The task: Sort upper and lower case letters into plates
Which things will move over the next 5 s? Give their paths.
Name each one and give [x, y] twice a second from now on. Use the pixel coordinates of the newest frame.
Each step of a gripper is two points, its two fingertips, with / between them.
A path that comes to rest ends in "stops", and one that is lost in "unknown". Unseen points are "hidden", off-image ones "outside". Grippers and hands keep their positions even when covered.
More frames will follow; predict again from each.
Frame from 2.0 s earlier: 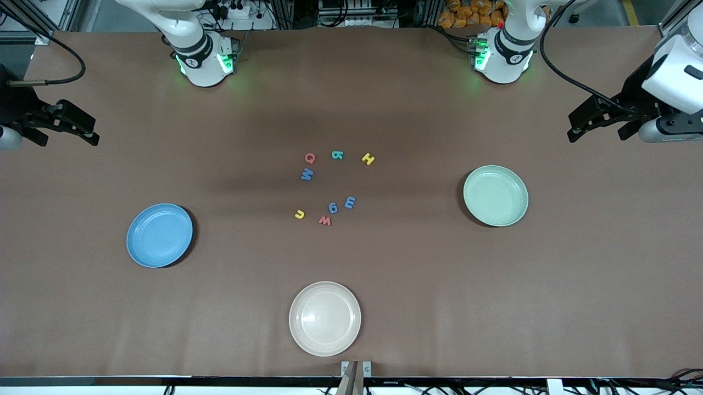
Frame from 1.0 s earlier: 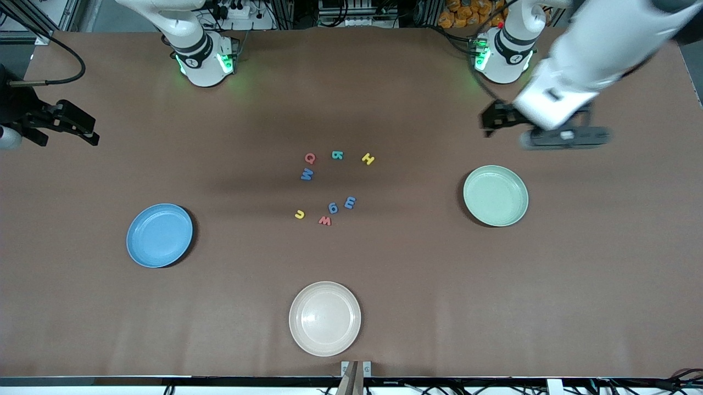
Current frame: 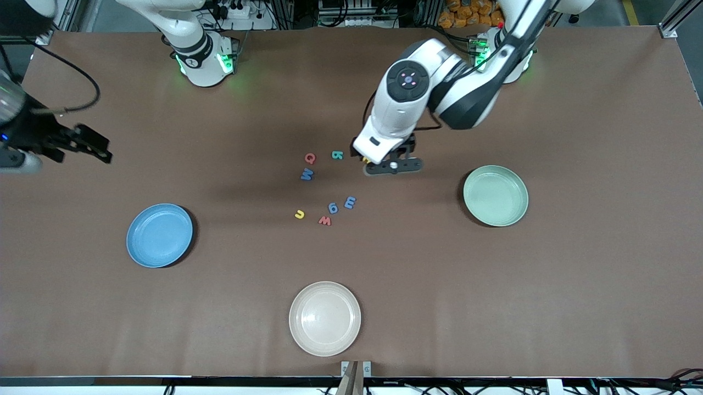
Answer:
robot's left gripper: [362, 157]/[396, 154] [350, 157]/[379, 159] [350, 149]/[374, 159] [353, 149]/[371, 167] [355, 149]/[372, 168] [355, 149]/[372, 167] [360, 153]/[372, 165] [362, 156]/[370, 163] [365, 153]/[374, 160] [412, 173]/[420, 182] [480, 199]/[488, 209]
robot's right gripper: [66, 159]/[109, 159] [127, 188]/[163, 197] [173, 215]/[200, 234] [218, 210]/[242, 232] [221, 213]/[245, 234] [221, 218]/[244, 239] [222, 220]/[245, 240] [224, 220]/[249, 241] [225, 220]/[249, 240] [256, 219]/[283, 235] [286, 205]/[313, 214]

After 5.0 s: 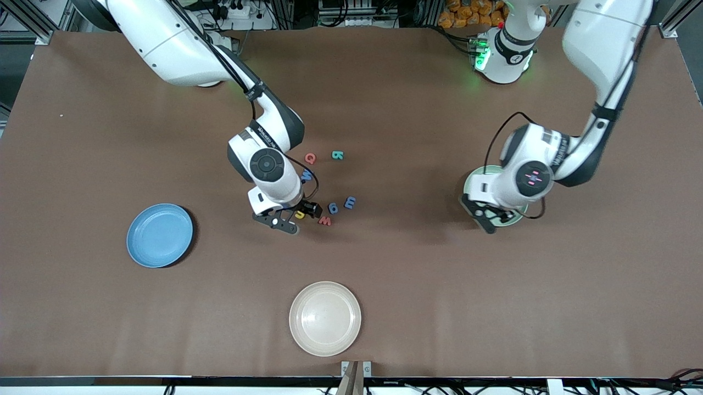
yellow letter u: [300, 214] [300, 214] [299, 214] [298, 215] [298, 215] hidden hidden hidden [160, 237] stops
robot's left gripper: [480, 199]/[488, 209] [475, 188]/[492, 205] [410, 169]/[436, 182] [363, 147]/[389, 160] [339, 134]/[355, 156] [332, 139]/[342, 162] [332, 138]/[341, 162] [331, 134]/[339, 157] [335, 142]/[342, 165] [332, 151]/[337, 163] [331, 153]/[334, 160]
robot's right gripper: [286, 205]/[313, 214] [288, 203]/[312, 215] [287, 205]/[310, 217] [291, 206]/[310, 217] [297, 212]/[304, 215] [258, 234]/[265, 239] [158, 234]/[165, 239] [139, 230]/[154, 240] [134, 226]/[160, 244] stops

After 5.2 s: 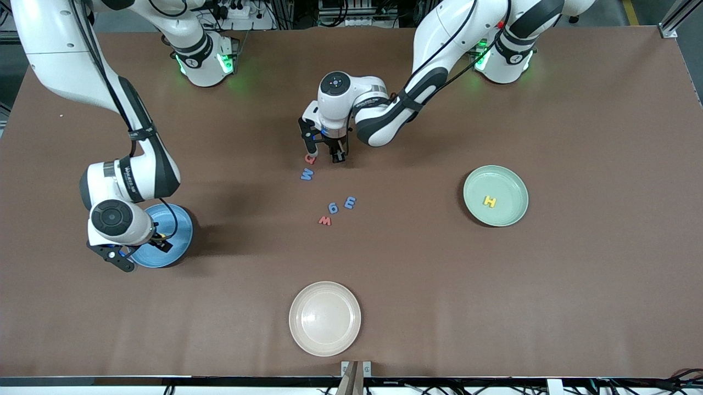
teal letter R: [337, 155] hidden hidden hidden hidden hidden hidden hidden hidden [506, 205] [506, 205]
robot's left gripper: [331, 153]/[334, 160] [340, 152]/[343, 159] [390, 154]/[396, 162] [478, 183]/[484, 192] [502, 191]/[508, 199] [502, 198]/[509, 204] [501, 202]/[508, 208] [500, 201]/[511, 210] [493, 196]/[518, 212] [422, 184]/[451, 194] [407, 185]/[436, 194]
robot's right gripper: [137, 227]/[162, 244] [156, 231]/[181, 248] [193, 233]/[219, 247] [287, 207]/[316, 215] [312, 198]/[341, 201] [313, 201]/[341, 198] [318, 204]/[345, 200] [317, 205]/[345, 201] [318, 208]/[345, 205] [336, 199]/[364, 203] [333, 203]/[358, 211]

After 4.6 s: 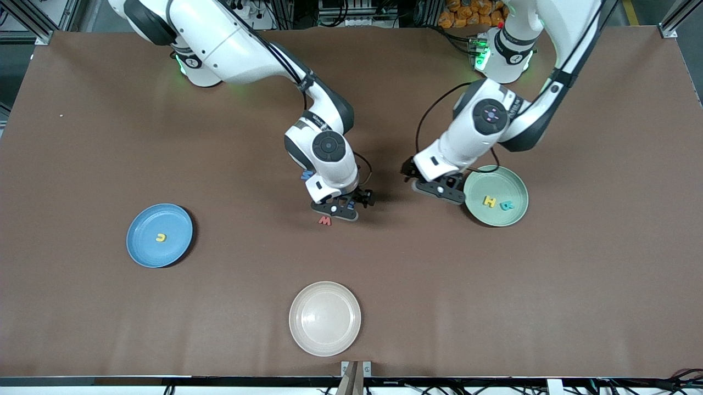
robot's left gripper: [407, 181]/[437, 190] [408, 186]/[437, 195] [408, 186]/[437, 195] [408, 186]/[437, 194] [408, 186]/[437, 194] [408, 186]/[437, 194] [408, 185]/[437, 194] [407, 185]/[436, 193] [371, 170]/[400, 180] [318, 160]/[347, 166] [300, 164]/[329, 167]
robot's right gripper: [338, 198]/[365, 204] [333, 203]/[358, 212] [336, 198]/[361, 210] [337, 198]/[361, 211] [336, 200]/[359, 212] [347, 204]/[355, 209] [349, 206]/[356, 209] [266, 240]/[273, 246] [168, 249]/[175, 254] [152, 242]/[167, 253] [148, 241]/[173, 259]

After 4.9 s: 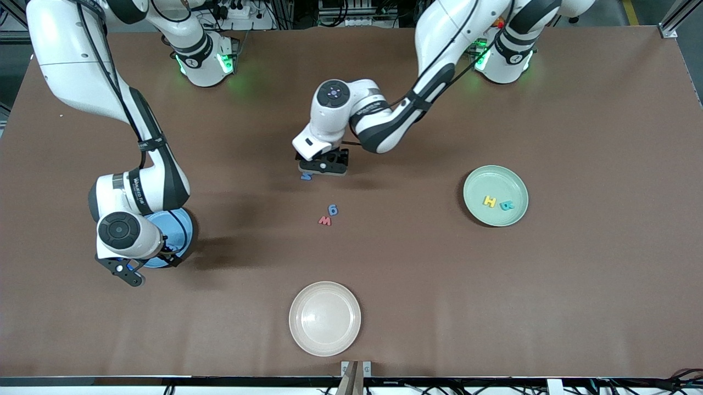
robot's left gripper: [304, 164]/[332, 167] [295, 172]/[323, 172] [296, 180]/[324, 183] [292, 171]/[317, 180] [294, 170]/[318, 180] [296, 174]/[313, 181] [297, 174]/[311, 180] [297, 171]/[310, 176] [299, 171]/[308, 175] [305, 173]/[314, 176] [330, 185]/[340, 189]
robot's right gripper: [147, 240]/[172, 258] [150, 243]/[175, 261] [149, 243]/[174, 261] [148, 243]/[174, 261] [148, 243]/[173, 261] [148, 243]/[173, 260] [148, 243]/[173, 260] [148, 243]/[173, 260] [148, 243]/[173, 260] [148, 243]/[173, 261] [190, 246]/[217, 260]

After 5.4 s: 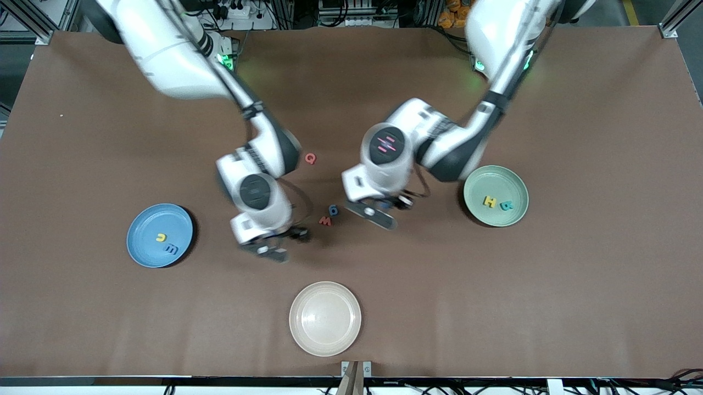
robot's left gripper: [382, 200]/[393, 205] [439, 204]/[449, 211] [471, 204]/[480, 211] [479, 194]/[487, 200] [465, 186]/[489, 201] [441, 185]/[465, 199] [405, 188]/[430, 199] [357, 177]/[382, 191] [321, 158]/[344, 175] [297, 137]/[318, 154] [303, 151]/[323, 168]
robot's right gripper: [275, 229]/[303, 238] [313, 219]/[341, 226] [307, 221]/[335, 225] [312, 218]/[339, 223] [315, 219]/[334, 223] [317, 218]/[329, 220] [303, 226]/[315, 229] [192, 237]/[204, 242] [152, 230]/[168, 236] [146, 228]/[175, 239] [140, 226]/[170, 237]

